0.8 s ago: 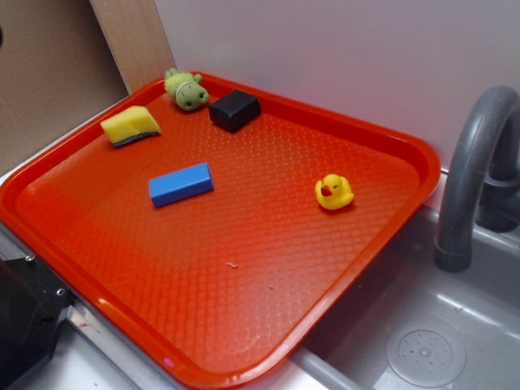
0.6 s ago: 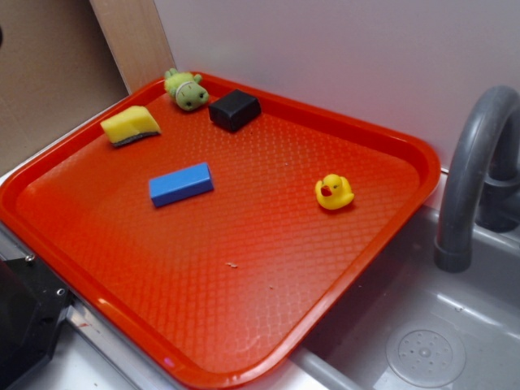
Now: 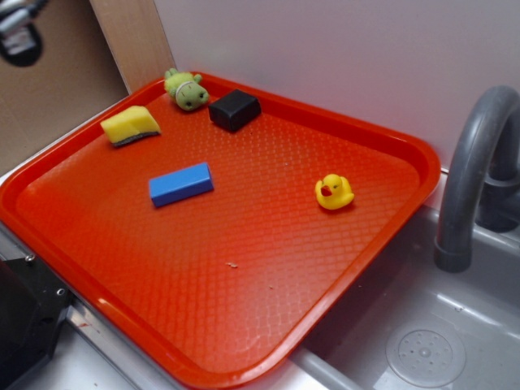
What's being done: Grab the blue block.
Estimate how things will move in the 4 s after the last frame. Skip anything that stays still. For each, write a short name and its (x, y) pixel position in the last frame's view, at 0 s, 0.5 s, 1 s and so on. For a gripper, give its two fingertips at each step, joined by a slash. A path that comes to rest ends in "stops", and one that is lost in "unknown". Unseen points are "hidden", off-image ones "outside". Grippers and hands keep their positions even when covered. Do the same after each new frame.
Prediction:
blue block: (181, 184) (181, 184) (181, 184) (181, 184) (180, 183) (183, 188) (179, 190) (154, 122) (136, 55)
robot's right gripper: (14, 19)/(37, 40) (116, 27)/(136, 59) (159, 97)/(172, 136) (180, 142)/(190, 177) (187, 166)/(188, 194) (188, 176)/(187, 204) (181, 179)/(187, 205) (159, 118)/(172, 141) (103, 15)/(124, 31)

